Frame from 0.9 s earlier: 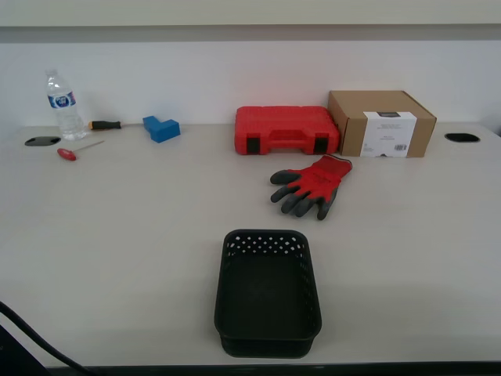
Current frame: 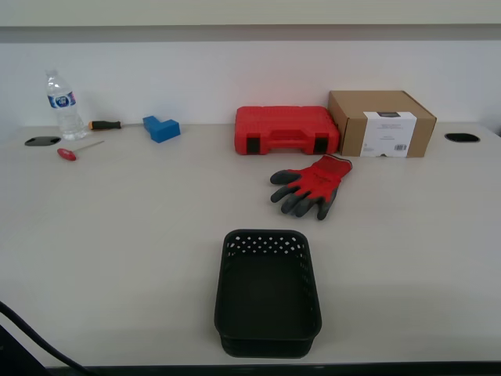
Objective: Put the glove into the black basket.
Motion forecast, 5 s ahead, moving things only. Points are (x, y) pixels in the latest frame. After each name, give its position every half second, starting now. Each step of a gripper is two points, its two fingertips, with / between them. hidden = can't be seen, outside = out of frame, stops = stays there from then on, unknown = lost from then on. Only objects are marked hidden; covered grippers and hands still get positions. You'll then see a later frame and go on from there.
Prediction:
robot's right gripper: outside outside outside outside (366, 17)/(366, 17) (313, 121)/(313, 122) (316, 162)/(316, 162) (324, 164)/(335, 163) (321, 181)/(336, 180) (320, 194)/(335, 193) (329, 196)/(330, 196)

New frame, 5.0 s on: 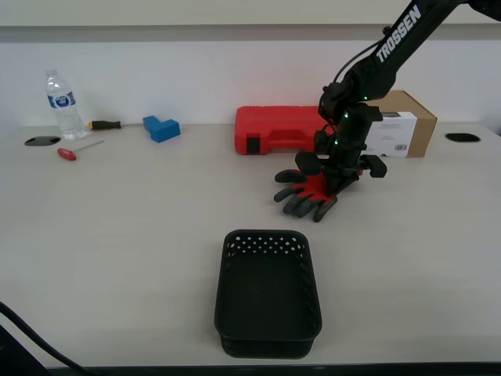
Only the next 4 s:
red and gray work glove: (315, 188) (305, 139) (279, 119) (267, 188) (255, 257) stops
robot's right gripper: (330, 196)/(330, 196) (311, 127)/(312, 127) (297, 96)/(297, 96) (290, 172)/(290, 172) (268, 233)/(268, 233) (266, 238)/(276, 237) (266, 181)/(280, 179) (287, 90)/(300, 90) (286, 89)/(300, 89)

